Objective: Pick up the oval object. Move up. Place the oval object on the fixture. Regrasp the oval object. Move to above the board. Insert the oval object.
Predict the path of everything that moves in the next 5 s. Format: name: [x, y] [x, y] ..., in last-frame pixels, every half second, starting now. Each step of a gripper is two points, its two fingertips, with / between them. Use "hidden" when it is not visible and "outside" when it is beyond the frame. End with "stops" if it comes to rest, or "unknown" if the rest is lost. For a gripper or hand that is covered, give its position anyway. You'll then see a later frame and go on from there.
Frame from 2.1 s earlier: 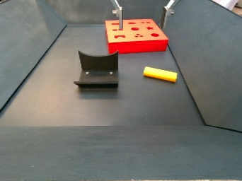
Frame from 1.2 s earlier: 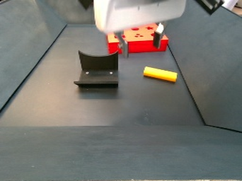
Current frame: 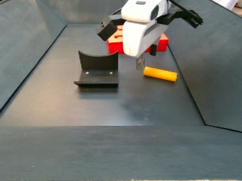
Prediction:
yellow oval peg: [160, 74] [160, 74] [160, 74] [160, 75] [160, 75] [160, 75] [161, 67] [164, 53] [167, 39] [167, 35] [158, 35]
gripper: [140, 69]/[151, 56] [142, 72]/[151, 60] [146, 80]/[155, 67] [147, 77]/[151, 71] [146, 75]/[151, 70] [148, 76]/[152, 70] [148, 67]/[153, 62] [150, 55]/[154, 49] [153, 37]/[157, 32] [155, 24]/[161, 20] [139, 35]/[149, 32]

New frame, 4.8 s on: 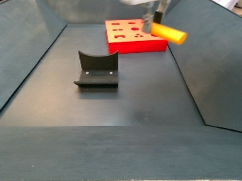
yellow oval peg: [166, 33] [145, 39] [126, 41] [111, 31] [100, 26] [98, 29] [99, 47] [98, 61] [98, 65] stops
gripper: [146, 32]/[155, 29] [127, 38]/[140, 36] [114, 38]/[129, 38] [101, 20]/[116, 21] [91, 17]/[105, 18] [90, 16]/[104, 17] [91, 37]/[105, 37] [91, 56]/[104, 56] [86, 57]/[108, 57] [80, 43]/[109, 43] [77, 22]/[108, 23]

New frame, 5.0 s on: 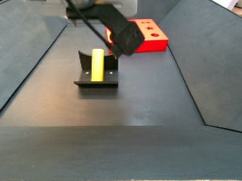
gripper: [77, 22]/[108, 23] [79, 5]/[110, 4] [79, 6]/[110, 4] [79, 8]/[111, 5] [79, 8]/[112, 5] [79, 6]/[113, 4] [79, 5]/[113, 2] [83, 26]/[115, 23] [86, 47]/[115, 44] [86, 61]/[114, 59] [93, 58]/[106, 56]

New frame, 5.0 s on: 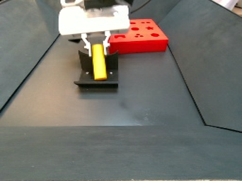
yellow oval peg: [99, 62] [98, 43] [98, 25] [98, 6] hidden hidden hidden hidden hidden [137, 1] [137, 1]
gripper: [93, 58]/[106, 56] [92, 40]/[105, 38] [89, 15]/[105, 14] outside outside outside outside outside outside outside outside

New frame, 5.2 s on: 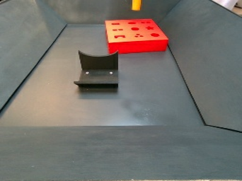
yellow oval peg: [137, 2] [135, 4] [135, 6] [134, 8] [133, 8] [134, 9] [134, 9] [134, 10] [131, 13] [129, 18] [126, 21]
red board with shaped holes: [136, 36] [136, 36] [136, 36] [136, 36] [136, 36] [136, 36] [136, 36] [136, 36] [135, 36] [132, 36] [127, 37]
gripper: outside outside [131, 4]/[139, 4] [130, 4]/[139, 5] [129, 5]/[137, 5] [130, 6]/[138, 6] [131, 7]/[139, 7] [130, 7]/[138, 7] [127, 9]/[135, 9] [127, 15]/[134, 15] [123, 19]/[131, 20]

